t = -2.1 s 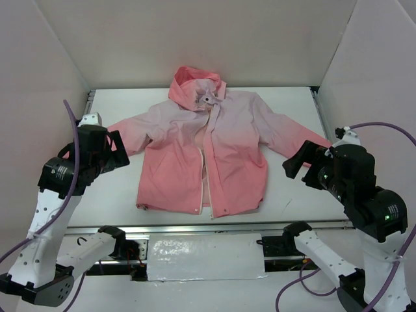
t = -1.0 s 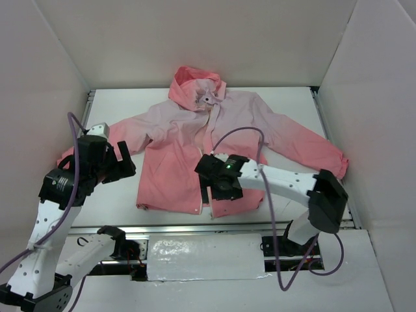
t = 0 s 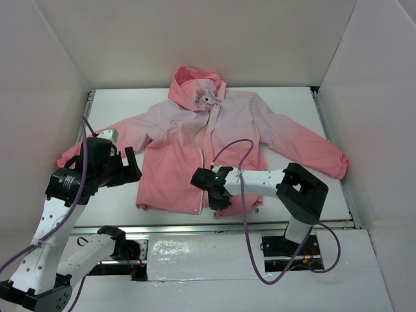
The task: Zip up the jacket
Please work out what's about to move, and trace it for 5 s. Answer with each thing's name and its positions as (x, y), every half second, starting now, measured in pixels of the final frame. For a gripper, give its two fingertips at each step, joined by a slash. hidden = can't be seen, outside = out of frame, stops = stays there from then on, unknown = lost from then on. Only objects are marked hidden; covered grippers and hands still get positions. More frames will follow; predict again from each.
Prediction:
robot's left gripper: (117, 177)/(140, 173) (137, 175)/(157, 172) (184, 182)/(190, 179) (203, 183)/(208, 181) (209, 181)/(211, 180) (213, 182)/(213, 182) (210, 183)/(210, 183) (211, 182)/(211, 182) (212, 181)/(212, 181) (196, 174)/(212, 173) (175, 207)/(191, 208)
robot's right gripper: (218, 209)/(220, 209) (211, 203)/(211, 203) (209, 192)/(209, 192) (207, 193)/(207, 193) (208, 192)/(208, 192) (209, 191)/(214, 192) (213, 195)/(220, 195) (207, 199)/(211, 200) (209, 199)/(209, 199) (212, 204)/(213, 204) (217, 203)/(217, 203)

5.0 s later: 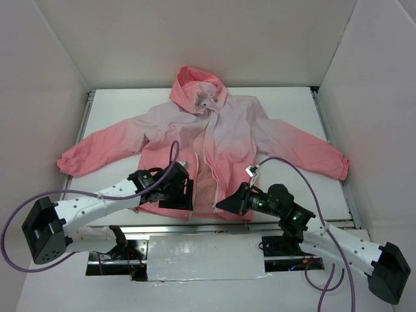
robot's left gripper: (175, 207)/(192, 208) (171, 211)/(187, 214) (177, 213)/(190, 215) (176, 215)/(190, 217) (183, 219)/(183, 219) (201, 195)/(202, 195) (208, 190)/(208, 190) (207, 186)/(207, 186) stops
robot's right gripper: (217, 204)/(217, 204) (224, 202)/(224, 202) (225, 203)/(226, 203) (226, 204)/(226, 204) (227, 204)/(227, 204) (221, 205)/(221, 205) (219, 197)/(219, 197) (220, 192)/(220, 192) (219, 191)/(219, 191) stops

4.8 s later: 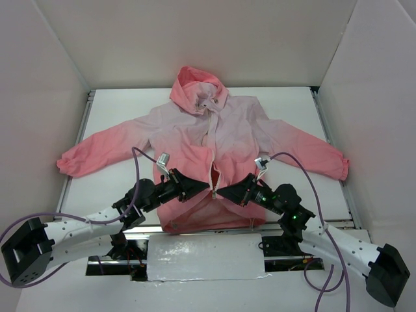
robot's left gripper: (208, 184)/(208, 184) (209, 184)/(209, 184) (209, 184)/(209, 184) (209, 184)/(209, 184) (209, 184)/(209, 184) (209, 187)/(209, 187) (210, 195)/(210, 195) (211, 200)/(211, 200) (212, 201)/(212, 201) stops
robot's right gripper: (217, 189)/(217, 189) (217, 189)/(217, 189) (217, 188)/(218, 188) (217, 186)/(217, 186) (216, 183)/(217, 183) (214, 181)/(214, 181) (216, 189)/(216, 189) (216, 192)/(216, 192) stops

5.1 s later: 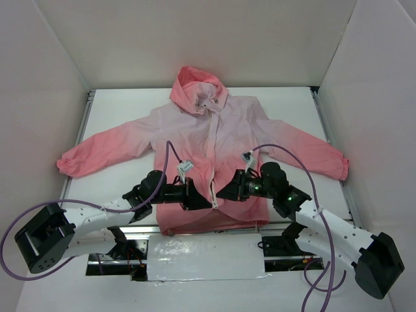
robot's right gripper: (217, 194)/(218, 194) (217, 186)/(226, 187) (221, 192)/(233, 198) (204, 218)/(214, 226) (206, 207)/(214, 216) (211, 209)/(216, 215) (214, 211)/(217, 214) (215, 211)/(218, 214) (217, 212)/(218, 214) (217, 212)/(217, 212) (218, 206)/(218, 206)

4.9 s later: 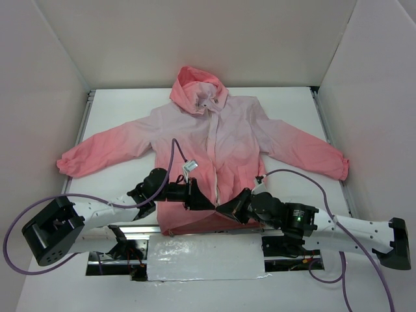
robot's left gripper: (214, 207)/(214, 207) (217, 207)/(217, 207) (214, 215)/(214, 215) (196, 222)/(196, 222) (185, 210)/(185, 210) (176, 228)/(176, 228) (168, 179)/(190, 174) (184, 138)/(204, 138) (183, 145)/(200, 146) (189, 143)/(207, 143) (197, 145)/(213, 143)
robot's right gripper: (218, 207)/(218, 207) (220, 191)/(220, 191) (224, 172)/(224, 172) (215, 149)/(215, 149) (212, 117)/(212, 117) (255, 64)/(255, 64) (222, 111)/(229, 121) (247, 95)/(254, 106) (244, 102)/(252, 113) (240, 106)/(246, 118) (239, 108)/(245, 119)

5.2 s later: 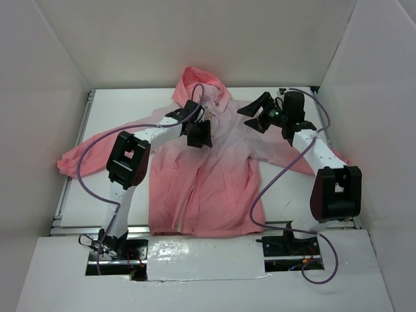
robot's left gripper: (201, 147)/(211, 146) (207, 146)/(207, 146) (212, 137)/(212, 137) (215, 131)/(215, 130) (212, 137)/(213, 136) stops
robot's right gripper: (238, 111)/(244, 122) (230, 118)/(235, 127) (218, 122)/(223, 129) (212, 121)/(215, 128) (212, 123)/(215, 130) (211, 122)/(216, 128) (206, 128)/(209, 135) (210, 128)/(213, 134) stops

